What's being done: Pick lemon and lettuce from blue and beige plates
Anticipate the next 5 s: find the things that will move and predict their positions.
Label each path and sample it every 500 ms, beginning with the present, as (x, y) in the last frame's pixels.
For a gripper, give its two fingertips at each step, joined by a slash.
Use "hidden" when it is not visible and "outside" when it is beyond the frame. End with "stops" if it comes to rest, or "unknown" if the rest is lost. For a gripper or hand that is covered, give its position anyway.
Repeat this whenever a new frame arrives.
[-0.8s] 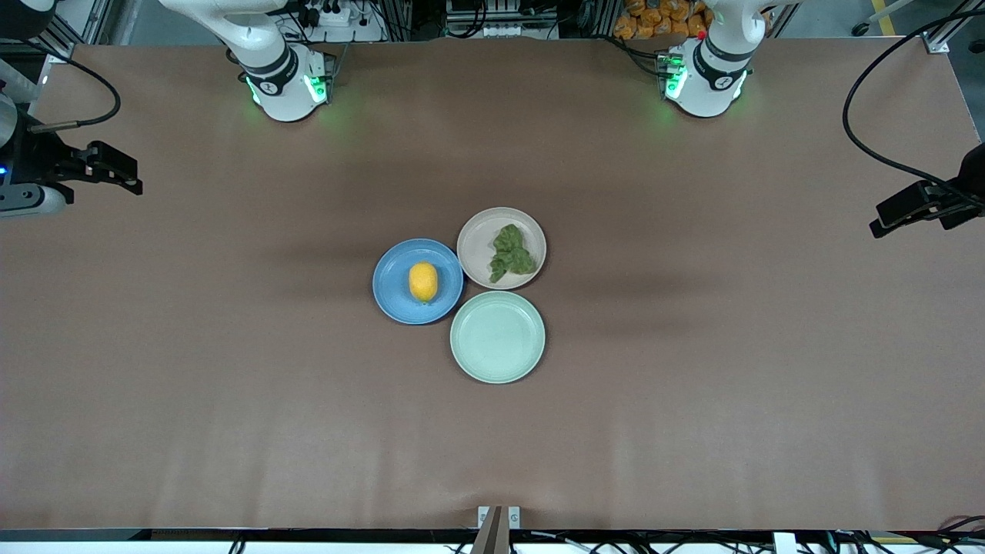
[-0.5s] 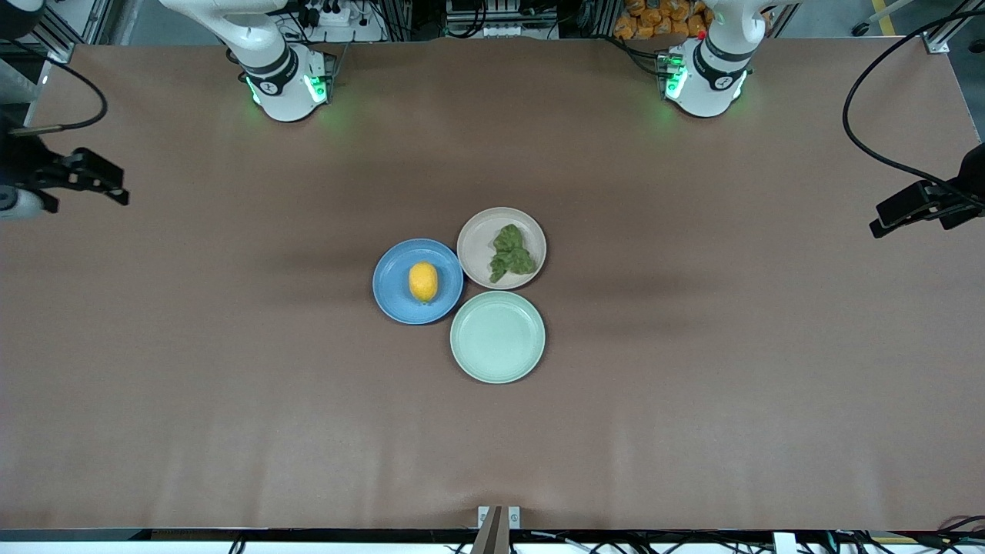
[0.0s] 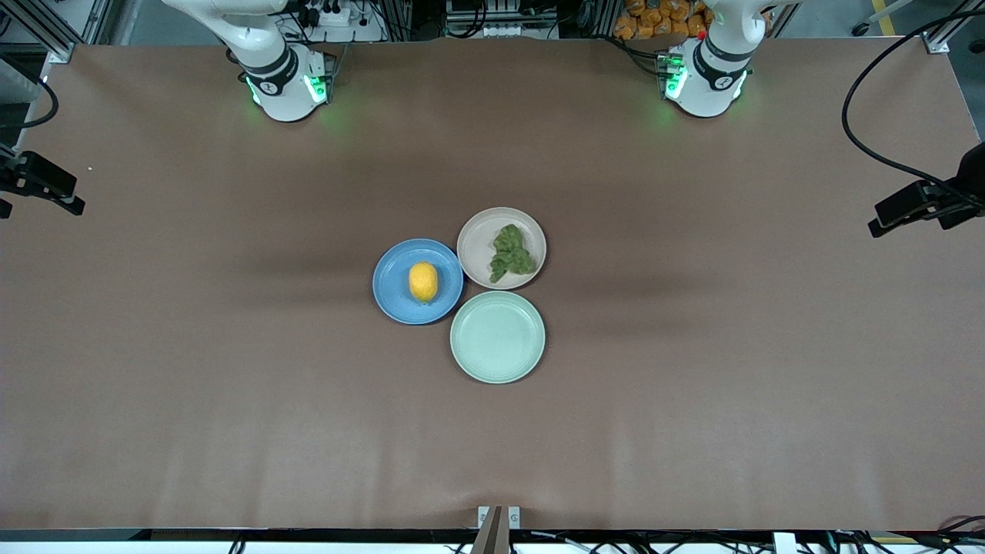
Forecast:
yellow lemon: (423, 282) (423, 282) (423, 282) (423, 282) (423, 282) (423, 282) (423, 282) (423, 282) (393, 289) (302, 303) (224, 318)
green lettuce leaf: (511, 254) (511, 254) (511, 254) hidden hidden hidden hidden hidden hidden hidden (657, 284)
robot's left gripper: (872, 232)/(936, 224) (788, 227)/(848, 229) (657, 233)/(712, 237) (551, 249)/(599, 251) (500, 262)/(541, 259) (487, 261)/(526, 258) (492, 260)/(530, 256) (496, 259)/(528, 254) (512, 259)/(516, 259) (547, 263)/(549, 263) (661, 292)/(662, 292)
robot's right gripper: (14, 212)/(81, 209) (16, 213)/(81, 209) (14, 211)/(80, 207) (120, 225)/(179, 223) (244, 258)/(293, 258) (337, 280)/(379, 285) (384, 279)/(423, 287) (404, 281)/(438, 286) (403, 285)/(429, 287) (281, 300)/(312, 298) (196, 318)/(225, 315)

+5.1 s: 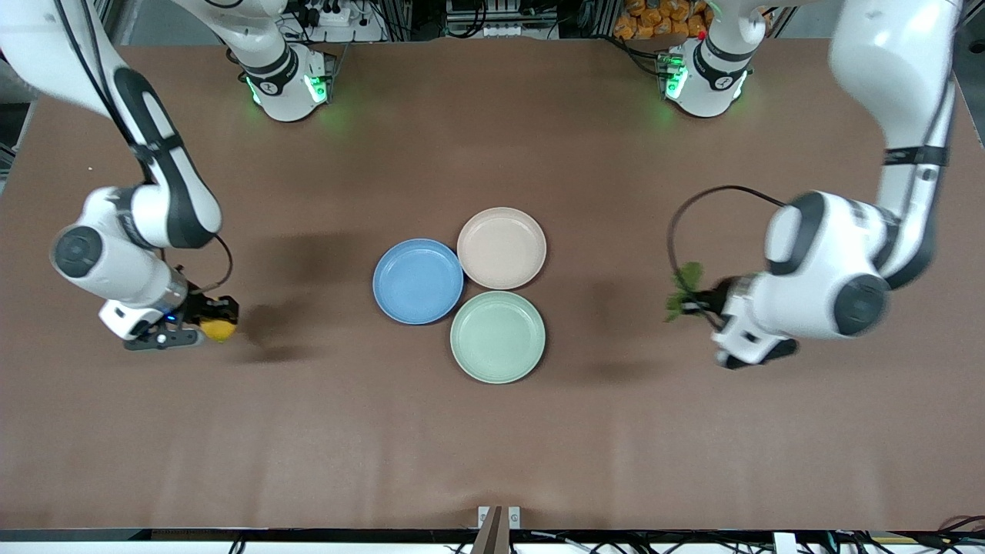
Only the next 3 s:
yellow lemon: (219, 322) (237, 330) stops
green lettuce leaf: (685, 292) (712, 302) (714, 307) stops
robot's left gripper: (688, 299)/(690, 299) (719, 308)/(720, 308) (716, 309)/(728, 307) (720, 321)/(762, 317) (763, 317)/(815, 314) (792, 283)/(850, 278) (841, 249)/(905, 240)
robot's right gripper: (205, 323)/(233, 320) (228, 334)/(254, 331) (195, 329)/(237, 325) (129, 288)/(182, 284) (59, 242)/(120, 240) (42, 229)/(110, 224) (47, 211)/(114, 205)

